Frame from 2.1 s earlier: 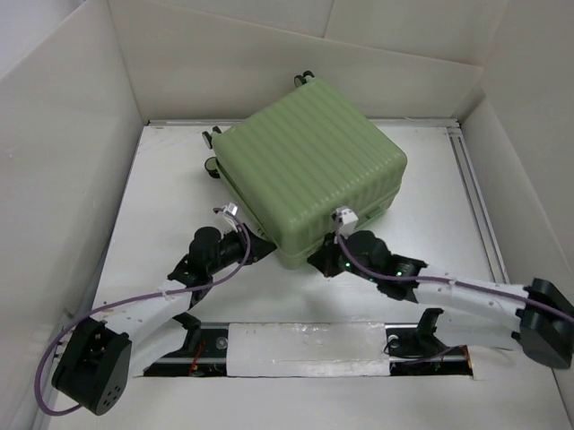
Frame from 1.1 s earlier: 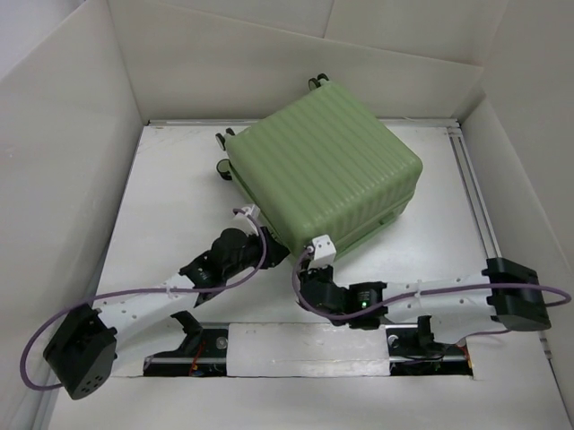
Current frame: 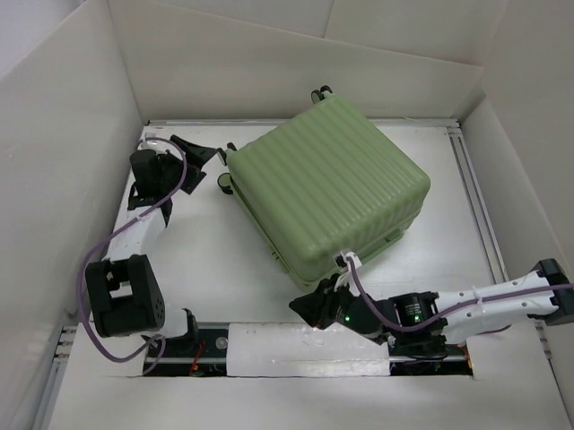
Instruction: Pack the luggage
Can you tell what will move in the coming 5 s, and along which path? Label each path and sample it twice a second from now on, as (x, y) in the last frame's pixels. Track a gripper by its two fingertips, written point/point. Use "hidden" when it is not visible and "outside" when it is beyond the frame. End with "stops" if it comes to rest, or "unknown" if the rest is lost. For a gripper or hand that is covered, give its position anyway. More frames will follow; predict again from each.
green hard-shell suitcase: (326, 188) (326, 188) (326, 188) (314, 192) (297, 190) (293, 185) (294, 183) (296, 183) stops
robot's left gripper: (203, 173)/(215, 150) (219, 165)/(227, 142) (239, 147)/(239, 133) (220, 138)/(222, 125) (190, 172)/(199, 159) (191, 198)/(202, 185) (192, 194)/(203, 181) (197, 196)/(208, 183) stops
robot's right gripper: (290, 302)/(293, 300) (292, 301)/(306, 294) (346, 263)/(358, 264) (360, 252)/(365, 253) (370, 208)/(377, 210) (372, 234)/(374, 234) (354, 260)/(359, 260) (353, 265)/(360, 265) (355, 263)/(363, 264) (359, 256)/(368, 258) (363, 255)/(368, 256)

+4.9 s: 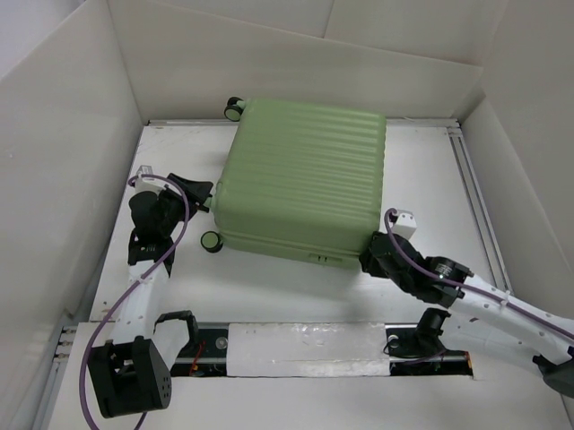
green hard-shell suitcase: (298, 181) (300, 178) (302, 174) (302, 173) (302, 173) (299, 172) (293, 171) (287, 169) stops
robot's left gripper: (199, 195)/(210, 183) (201, 194)/(212, 183) (199, 183)/(203, 179) (194, 198)/(211, 182) (204, 210)/(218, 193) (207, 201)/(217, 186) (194, 197)/(202, 182) (197, 197)/(204, 181) (197, 197)/(205, 181) (195, 194)/(204, 178) (195, 190)/(203, 175)
robot's right gripper: (361, 255)/(368, 256) (362, 247)/(371, 249) (317, 244)/(317, 244) (355, 241)/(365, 243) (405, 221)/(409, 224) (378, 217)/(378, 217) (362, 213)/(363, 213) (366, 232)/(370, 233) (359, 235)/(369, 233) (356, 230)/(366, 228) (354, 230)/(358, 228)

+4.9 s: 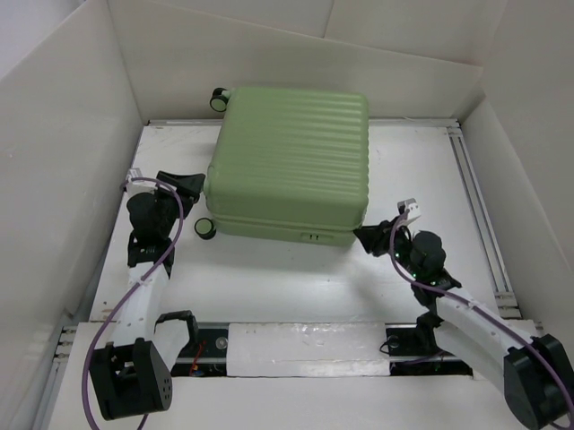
green hard-shell suitcase: (286, 166) (289, 165) (290, 165) (290, 165) (291, 165) (292, 164) (293, 163) (297, 163) (314, 160) stops
robot's left gripper: (194, 190)/(203, 175) (197, 193)/(206, 178) (199, 194)/(208, 179) (199, 194)/(208, 179) (201, 194)/(209, 179) (202, 194)/(210, 180) (201, 195)/(211, 181) (203, 195)/(213, 181) (218, 196)/(228, 187) stops
robot's right gripper: (353, 229)/(359, 227) (354, 238)/(354, 238) (359, 242)/(367, 242) (357, 234)/(364, 234) (356, 232)/(358, 231) (359, 230)/(362, 230) (363, 227)/(363, 227) (325, 256)/(325, 256) (315, 250)/(315, 250) (378, 229)/(387, 232) (370, 215)/(379, 215)

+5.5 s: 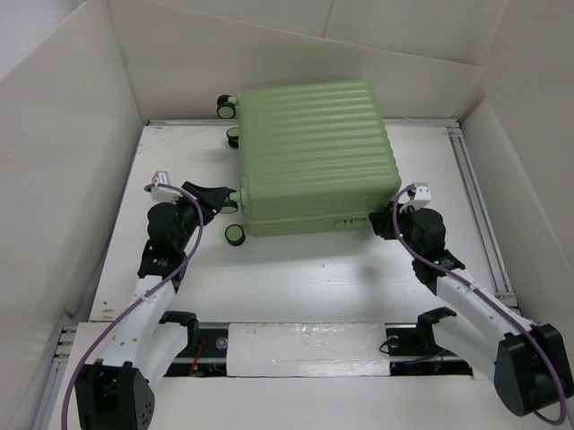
green hard-shell suitcase: (314, 160) (314, 159) (315, 159) (321, 158) (323, 158) (323, 158) (323, 158) (323, 158) (326, 158) (334, 158) (343, 160)
robot's left gripper: (217, 195)/(226, 188) (218, 194)/(226, 187) (218, 190)/(226, 183) (228, 191)/(236, 184) (228, 192)/(237, 186) (228, 192)/(236, 186) (228, 192)/(237, 186) (228, 192)/(237, 186) (228, 191)/(237, 185) (245, 192)/(254, 187) (256, 197)/(266, 192)
robot's right gripper: (369, 214)/(376, 214) (373, 215)/(373, 215) (356, 223)/(356, 223) (280, 252)/(280, 252) (348, 225)/(356, 226) (368, 222)/(376, 222) (362, 219)/(370, 218) (359, 216)/(367, 215) (360, 214)/(360, 214) (309, 228)/(309, 228) (270, 223)/(270, 223)

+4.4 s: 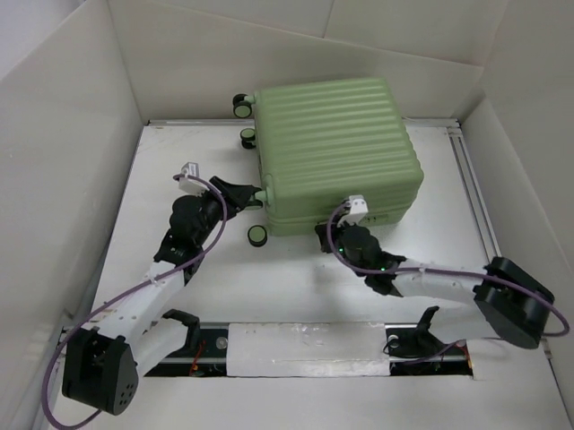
green hard-shell suitcase: (333, 158) (341, 159) (356, 167) (360, 169) (360, 169) (360, 169) (364, 167) (368, 165) (368, 165) (368, 165) (361, 166)
robot's left gripper: (243, 192)/(252, 186) (255, 196)/(265, 191) (303, 226)/(316, 226) (234, 151)/(253, 137) (246, 164)/(261, 144) (256, 150)/(265, 137) (255, 150)/(256, 149) (253, 149)/(264, 132) (266, 132)/(271, 115) (276, 124)/(276, 114) (262, 141)/(259, 131)
robot's right gripper: (315, 227)/(315, 227) (269, 223)/(269, 223) (297, 262)/(307, 261) (281, 286)/(301, 278) (334, 212)/(344, 212) (393, 184)/(410, 189) (417, 199)/(429, 205) (416, 197)/(436, 208) (410, 202)/(430, 211) (411, 203)/(430, 213) (420, 197)/(439, 210)

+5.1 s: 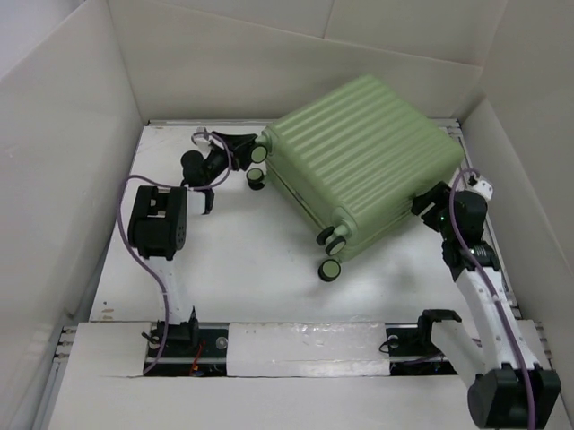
green hard-shell suitcase: (359, 167) (331, 161) (307, 157) stops
robot's left gripper: (258, 146)/(255, 135) (227, 182)/(226, 172) (225, 194)/(232, 190) (224, 186)/(229, 184) (211, 200)/(235, 192) (210, 197)/(235, 189) (189, 114)/(220, 105) (247, 73)/(286, 62) (219, 197)/(252, 190) (236, 209)/(266, 202) (244, 210)/(264, 206)
robot's right gripper: (415, 198)/(432, 209) (379, 172)/(397, 177) (387, 219)/(387, 219) (367, 233)/(375, 234) (364, 221)/(373, 219) (364, 215)/(372, 214) (374, 211)/(382, 210) (379, 215)/(387, 214) (373, 222)/(382, 222) (367, 216)/(379, 218) (363, 207)/(373, 207)

